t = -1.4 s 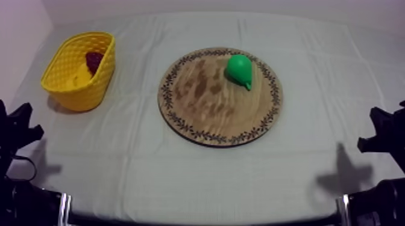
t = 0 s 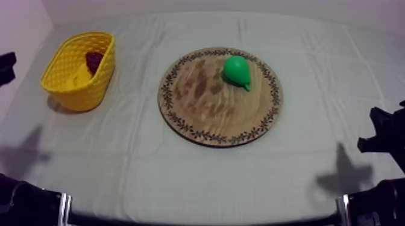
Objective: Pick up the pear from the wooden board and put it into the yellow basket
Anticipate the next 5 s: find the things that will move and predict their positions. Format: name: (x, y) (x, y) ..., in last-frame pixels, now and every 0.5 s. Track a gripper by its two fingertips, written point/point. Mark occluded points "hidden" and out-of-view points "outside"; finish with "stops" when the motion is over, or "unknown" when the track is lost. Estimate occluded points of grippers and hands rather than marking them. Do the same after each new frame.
robot's left gripper: (16, 62)/(16, 62) outside outside outside (208, 12)/(208, 12) (208, 8)/(211, 12) (187, 6)/(205, 44) (208, 22)/(222, 61) (229, 38)/(237, 75) (231, 54)/(239, 86) (232, 57)/(238, 81)

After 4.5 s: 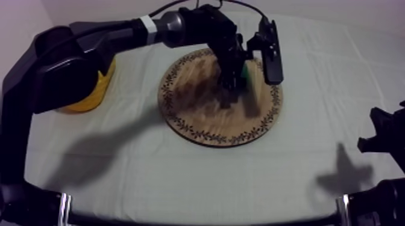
green pear: (236, 72) (237, 67) (205, 46) (151, 16) (121, 26) (98, 45) (74, 65) (80, 73) (83, 77) stops
robot's left gripper: (231, 54)/(239, 86) (232, 57)/(238, 81) (212, 34)/(220, 58) (141, 11)/(156, 31) (72, 18)/(96, 24) (59, 60)/(82, 61) (60, 65)/(87, 67) (56, 55)/(89, 56) (60, 40)/(66, 40) (33, 42)/(33, 42) (29, 97)/(29, 97)

